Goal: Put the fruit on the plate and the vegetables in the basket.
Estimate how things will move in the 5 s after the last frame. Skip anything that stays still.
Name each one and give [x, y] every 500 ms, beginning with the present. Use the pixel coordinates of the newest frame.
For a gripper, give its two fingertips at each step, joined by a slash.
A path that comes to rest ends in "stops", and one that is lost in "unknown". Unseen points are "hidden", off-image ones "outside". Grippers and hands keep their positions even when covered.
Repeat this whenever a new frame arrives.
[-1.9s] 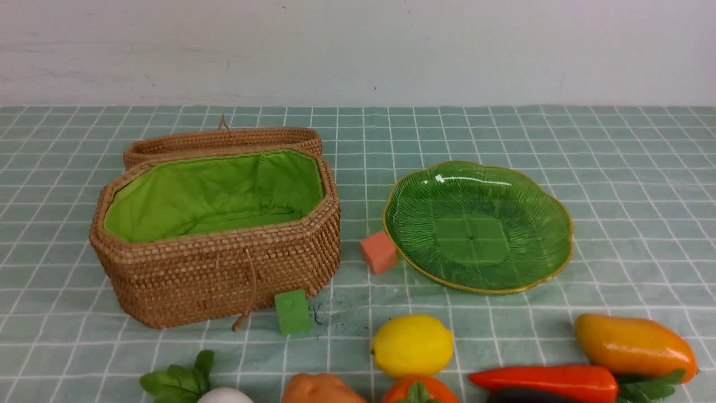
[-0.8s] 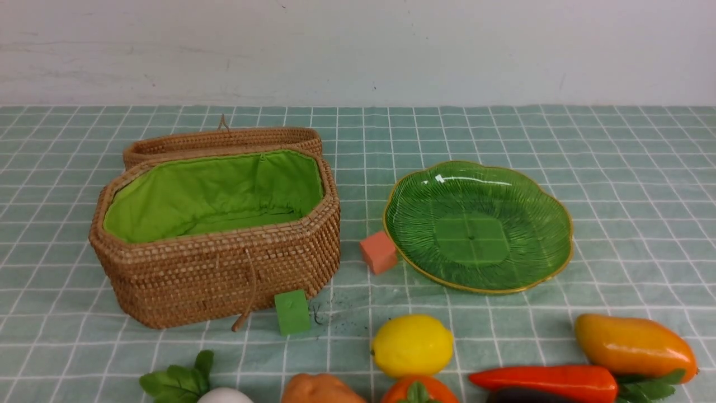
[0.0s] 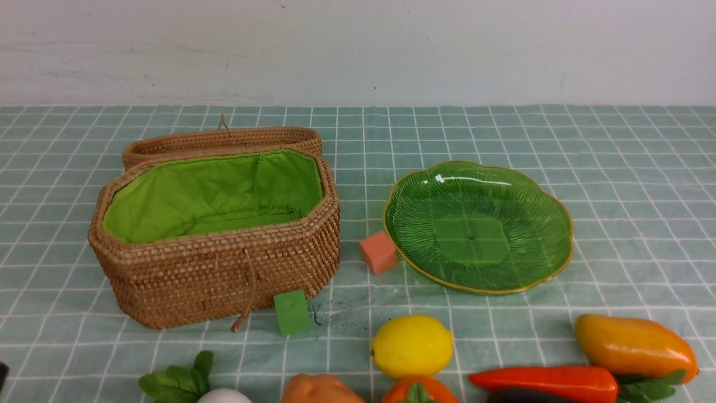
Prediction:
white radish with leaves: [218, 400] [218, 400] [218, 400] [218, 400] hidden [157, 253] [184, 172] [204, 224] hidden hidden hidden
brown potato: [323, 399] [323, 399] [323, 399] [323, 399] [323, 399] [323, 399] [323, 399] [323, 399] [323, 399] [323, 399] [312, 372]
robot's left gripper: outside outside [33, 321]/[68, 318] outside/[249, 398] outside [121, 242]/[187, 213] [163, 170]/[206, 138] [147, 167]/[209, 139] [178, 277]/[242, 279] [314, 385]/outside [341, 388]/outside

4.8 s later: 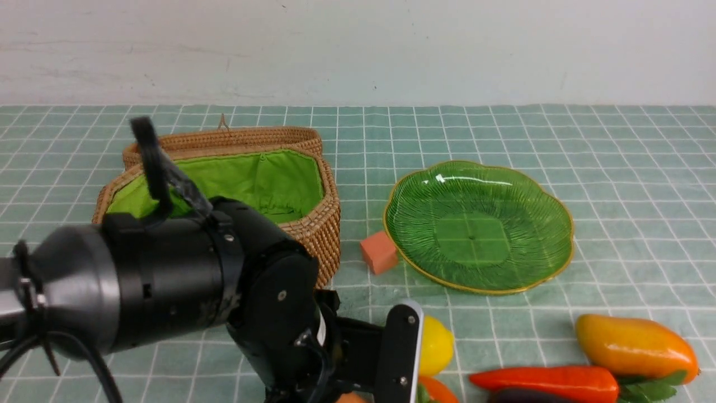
brown potato: [323, 399] [296, 333] [268, 268] [246, 216] hidden hidden hidden hidden [280, 205] stops
yellow lemon: [413, 346] [413, 346] [413, 346] [413, 346] [413, 346] [413, 346] [412, 346] [408, 345] [403, 343] [406, 307] [447, 182]
robot's left gripper: [337, 380]/outside [339, 390]/outside [302, 379]/outside [199, 137]/[227, 184] [202, 154]/[230, 190] [186, 157]/[219, 200] [353, 271]/[393, 307] [394, 286]/[435, 333] [394, 314]/[431, 358] [387, 300]/[420, 343] [441, 141]/[487, 157]

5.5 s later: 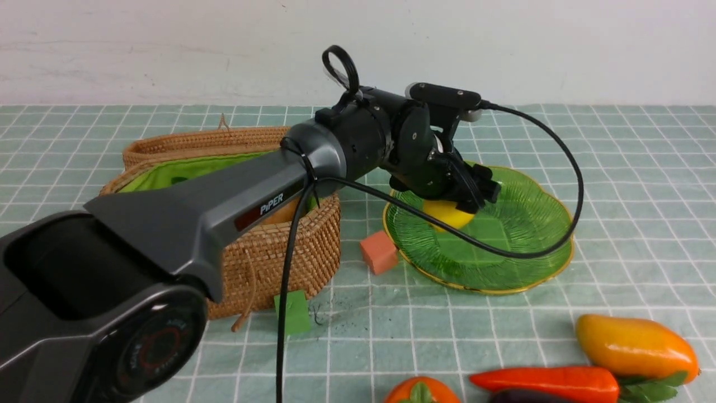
yellow lemon: [450, 208] [447, 221] [448, 218] [449, 221] [450, 220] [448, 216] [473, 192] [484, 188] stops
orange-red persimmon: [422, 401] [422, 401] [422, 401] [422, 401] [443, 360] [462, 244] [461, 235] [468, 233] [466, 232] [462, 232] [458, 231]
robot's left gripper: [437, 188]/[482, 202] [402, 183]/[450, 199] [368, 341]/[413, 361] [380, 402]/outside [404, 374]/[435, 385] [443, 203]/[475, 202] [433, 228]/[473, 223] [393, 186]/[441, 191] [87, 120]/[108, 123] [30, 352]/[30, 352] [9, 357]/[9, 357]

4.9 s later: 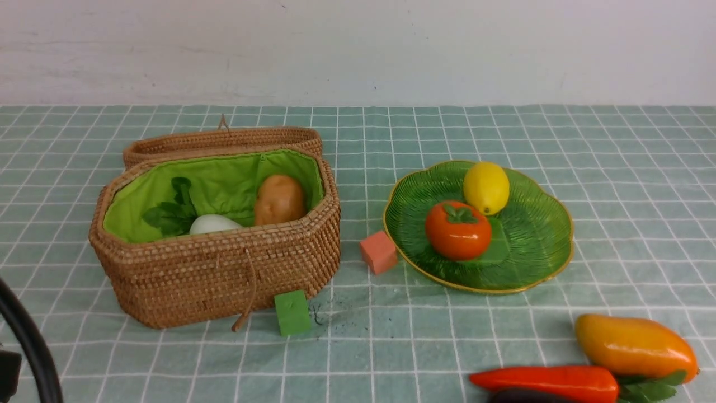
dark purple eggplant: [533, 401] [533, 401] [533, 401] [533, 401] [533, 401] [533, 401] [533, 401] [533, 401] [533, 401] [479, 337] [380, 218]
robot's left gripper: [4, 370]/[4, 370] outside outside outside stops
robot's right gripper: outside outside outside outside outside outside outside outside outside/[562, 387] outside/[533, 398] [430, 349]/[438, 310]

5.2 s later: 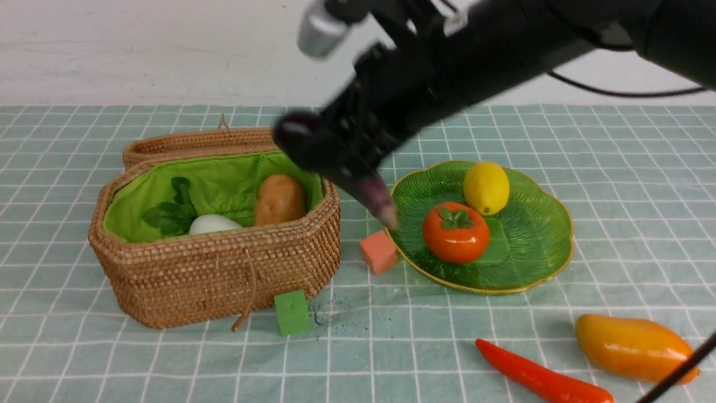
dark purple eggplant: [333, 162] [236, 103] [211, 204] [209, 232] [209, 232] [209, 232] [209, 232] [208, 234] stops
red-orange carrot with leaves: [556, 384] [556, 384] [556, 384] [556, 384] [555, 385] [434, 230] [291, 167] [227, 207] stops
orange-yellow mango: [635, 348] [635, 348] [635, 348] [635, 348] [635, 348] [635, 348] [635, 348] [635, 348] [632, 343] [616, 317] [599, 291]
robot's right gripper: [297, 159]/[317, 123] [187, 86]/[218, 62] [228, 74]/[267, 32] [496, 279]/[522, 230] outside/[539, 372] [425, 256]/[439, 238] [218, 63]/[236, 50] [228, 152]/[255, 106] [531, 230]/[553, 187] [636, 378]/[642, 318] [633, 386]/[634, 337]

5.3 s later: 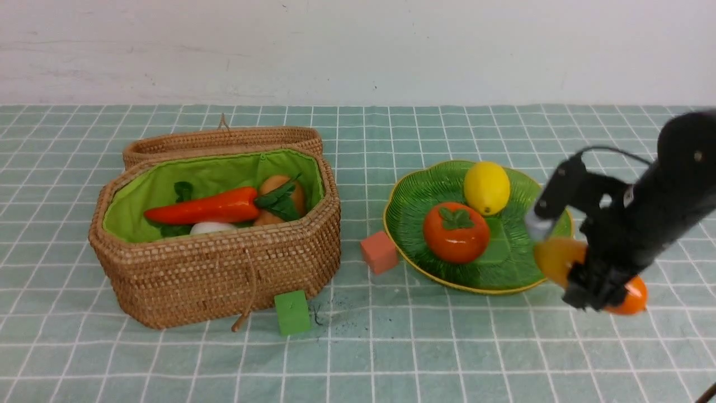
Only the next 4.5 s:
orange-yellow mango: [590, 275] [534, 225] [521, 233] [515, 235] [509, 236] stops
robot's right gripper: [581, 315]/[596, 274] [482, 219]/[512, 198] [512, 205]/[552, 191] [658, 231]/[658, 231] outside outside outside outside stops

